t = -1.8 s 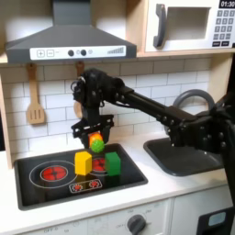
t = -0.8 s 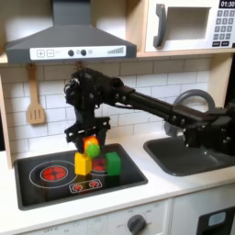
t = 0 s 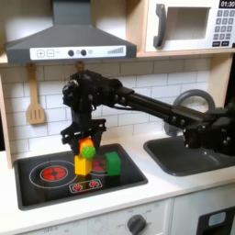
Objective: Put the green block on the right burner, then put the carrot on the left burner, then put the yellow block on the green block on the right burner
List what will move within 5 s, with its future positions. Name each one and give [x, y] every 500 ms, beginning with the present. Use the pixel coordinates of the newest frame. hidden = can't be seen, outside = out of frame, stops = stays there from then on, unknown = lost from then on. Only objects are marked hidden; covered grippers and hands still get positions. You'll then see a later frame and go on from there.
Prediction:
orange toy carrot: [87, 148] [87, 149] [87, 151] [86, 152] [86, 153] [85, 153] [84, 152] stops
gripper: [85, 147] [82, 149] [84, 150] [84, 152] [84, 153] [85, 152] [84, 153] [83, 153] [82, 149] [81, 146] [81, 148]

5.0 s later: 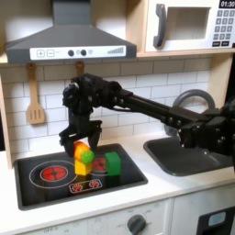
orange toy carrot: [83, 152] [83, 153] [87, 152] [88, 151] [90, 149] [93, 147] [94, 146] [79, 146] [64, 151] [54, 160] [49, 168]
gripper: [81, 148] [82, 152] [83, 154] [85, 153] [85, 152] [90, 148] [92, 147] [74, 149] [63, 150] [48, 164] [46, 171]

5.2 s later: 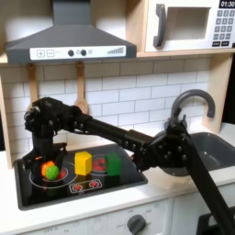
orange toy carrot: [49, 170] [48, 170] [44, 169] [39, 170] [42, 167] [44, 166] [44, 172] stops
gripper: [45, 172] [45, 172] [41, 169] [40, 156] [43, 159] [50, 151] [51, 150] [59, 145] [67, 147] [71, 146] [77, 148]

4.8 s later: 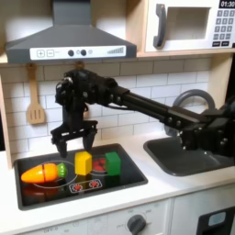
gripper: [75, 148] [82, 150] [89, 149] [91, 147] [91, 144] [84, 147] [81, 154] [84, 158] [84, 158] [86, 157] [83, 159]

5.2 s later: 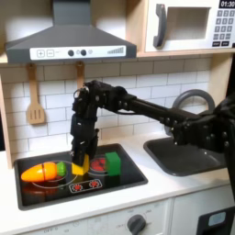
yellow block: [80, 164] [80, 161] [80, 155] [80, 154] [81, 157] [81, 160] [81, 162] [81, 164] stops
gripper: [83, 159] [83, 156] [82, 147] [83, 148] [84, 149] [83, 157] [82, 160] [84, 163] stops

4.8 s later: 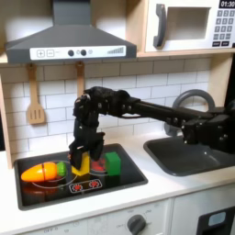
yellow block: [80, 164] [80, 164] [80, 164] [80, 164] [80, 164] [80, 164] [79, 166] [78, 166] [80, 162] [82, 157] [84, 154]
gripper: [85, 161] [83, 158] [83, 155] [83, 158] [81, 158] [79, 162] [80, 167] [80, 168] [83, 163] [83, 157] [85, 154]

